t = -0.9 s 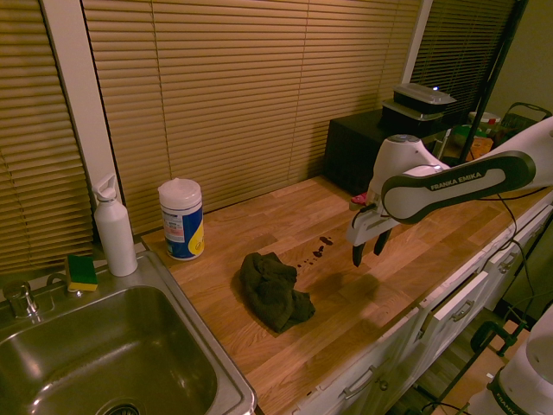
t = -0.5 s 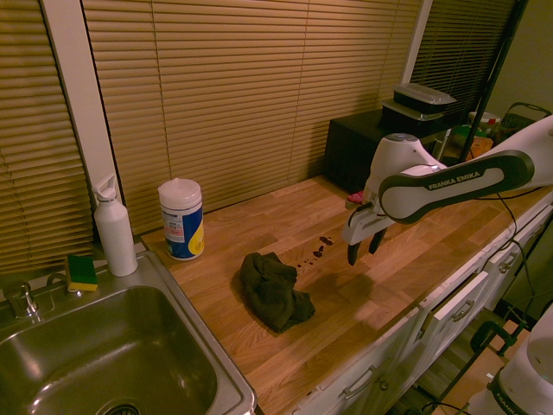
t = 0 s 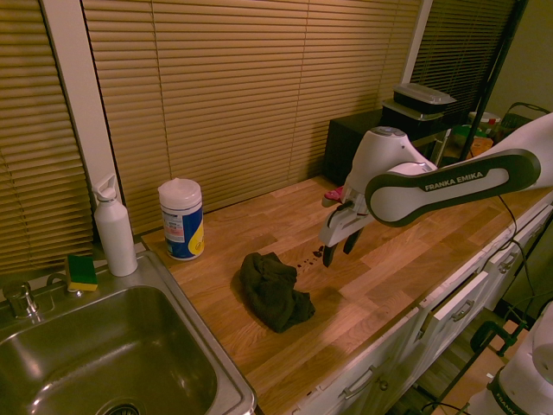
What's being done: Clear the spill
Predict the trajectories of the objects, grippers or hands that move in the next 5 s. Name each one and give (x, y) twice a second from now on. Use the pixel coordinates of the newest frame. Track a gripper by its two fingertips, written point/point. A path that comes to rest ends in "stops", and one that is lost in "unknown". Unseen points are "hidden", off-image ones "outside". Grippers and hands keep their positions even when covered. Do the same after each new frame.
dark green cloth: (276, 292) (276, 292) (276, 292) (276, 292) (277, 291) (281, 286) (285, 282) (293, 273) (313, 253) (334, 239) (339, 235)
gripper: (348, 250)/(328, 263) (317, 263)/(296, 276) (295, 269)/(273, 284) (288, 277)/(266, 290) (288, 277)/(267, 290) (283, 281)/(273, 287) (285, 278)/(279, 283) (299, 264)/(293, 268) (318, 247)/(312, 250) (340, 233)/(334, 236) (344, 229)/(338, 231)

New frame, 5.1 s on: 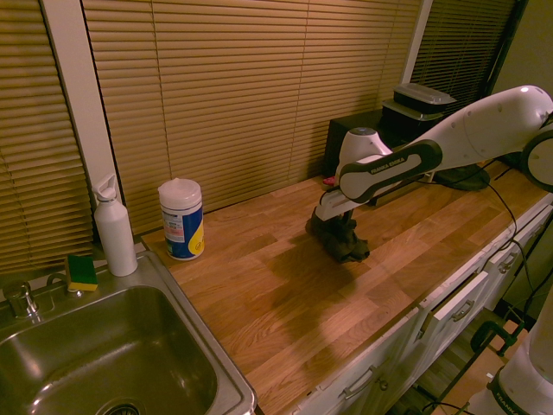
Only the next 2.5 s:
dark green cloth: (339, 235) (311, 258) (292, 278) (275, 290) (265, 296) (264, 297)
gripper: (341, 230)/(335, 232) (313, 248)/(306, 252) (292, 266)/(286, 271) (272, 278)/(264, 283) (262, 283)/(254, 288) (259, 275)/(245, 286)

